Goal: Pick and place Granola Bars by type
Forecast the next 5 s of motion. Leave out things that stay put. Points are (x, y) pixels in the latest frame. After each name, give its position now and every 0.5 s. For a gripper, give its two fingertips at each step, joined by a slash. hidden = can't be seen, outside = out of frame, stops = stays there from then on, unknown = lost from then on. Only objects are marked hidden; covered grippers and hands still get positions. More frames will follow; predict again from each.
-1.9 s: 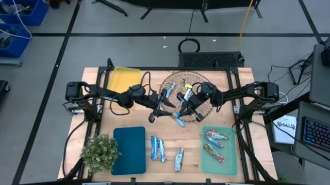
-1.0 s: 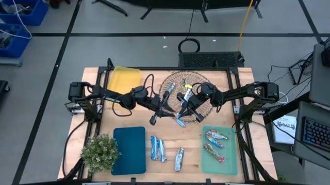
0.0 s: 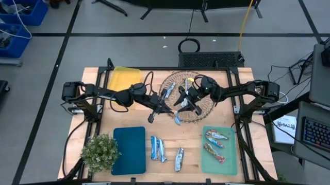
blue and silver granola bar: (177, 118) (162, 103) (143, 92) (139, 90) (138, 90) (138, 90) (138, 90) (138, 90) (133, 81) hidden hidden
robot's left gripper: (173, 112)/(173, 112) (162, 99)/(162, 99) (138, 88)/(138, 88) (134, 86)/(134, 86) (134, 86)/(134, 86) (133, 86)/(133, 86) (134, 86)/(134, 86) (134, 87)/(134, 87) (129, 78)/(129, 78) (119, 72)/(119, 72) (119, 78)/(119, 78)
robot's right gripper: (177, 110)/(174, 105) (183, 96)/(180, 91) (196, 86)/(197, 81) (209, 80)/(213, 76) (207, 86)/(211, 82) (203, 99)/(206, 92) (203, 109)/(204, 102) (205, 117)/(204, 110) (206, 120)/(205, 114) stops

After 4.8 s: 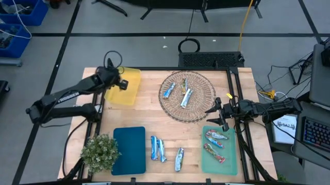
robot's left gripper: (119, 77)/(119, 77) (118, 81)/(118, 81) (115, 79)/(116, 79) (117, 75)/(122, 78) (142, 77)/(145, 81) (153, 82)/(155, 87) (163, 85)/(166, 90) (164, 90)/(167, 95) (161, 93)/(165, 97) stops

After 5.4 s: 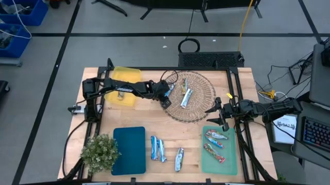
blue granola bar: (169, 90) (169, 91) (169, 91) (168, 90) (167, 88) (162, 87) (156, 85) (147, 84) (136, 83) (126, 82) hidden
robot's left gripper: (165, 95)/(168, 98) (164, 95)/(167, 99) (164, 96)/(165, 97) (166, 95)/(166, 95) (164, 90)/(164, 90) (160, 88)/(160, 88) (155, 85)/(155, 85) (147, 82)/(147, 82) (135, 81)/(135, 81) (125, 80)/(125, 80) (116, 80)/(116, 80)

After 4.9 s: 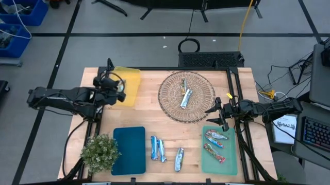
robot's left gripper: (119, 81)/(119, 81) (110, 82)/(110, 82) (113, 89)/(113, 89) (116, 92)/(116, 92) (126, 90)/(126, 91) (141, 94)/(141, 95) (137, 80)/(138, 81) (151, 84)/(151, 85) (145, 83)/(145, 84) (135, 91)/(135, 92) (132, 97)/(132, 98)

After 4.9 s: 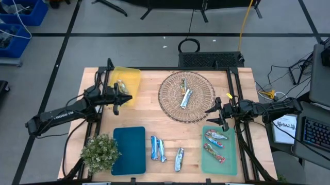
robot's left gripper: (132, 97)/(132, 98) (131, 98)/(131, 99) (130, 95)/(130, 96) (127, 93)/(127, 93) (128, 95)/(128, 96) stops
robot's right gripper: (206, 120)/(204, 113) (208, 118)/(207, 110) (209, 117)/(207, 109) (209, 117)/(207, 110) (204, 108)/(204, 102) (198, 100)/(201, 94) (197, 88)/(201, 84) (190, 84)/(194, 82) (179, 89)/(182, 83) (187, 87)/(192, 80) (186, 90)/(191, 85)

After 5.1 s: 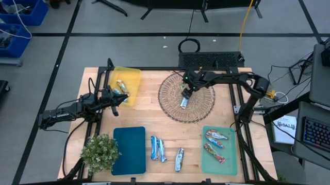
gold and silver granola bar: (184, 86) (183, 86) (183, 86) (183, 86) (183, 86) (183, 86) (183, 86) (181, 87) (176, 88) (170, 93) (164, 99)
robot's right gripper: (185, 92)/(190, 86) (183, 91)/(188, 85) (179, 87)/(185, 82) (179, 88)/(185, 83) (179, 88)/(185, 84) (180, 89)/(185, 85) (180, 90)/(184, 87) (179, 93)/(182, 91) (177, 92)/(177, 92) (171, 96)/(171, 96) (165, 107)/(165, 107)

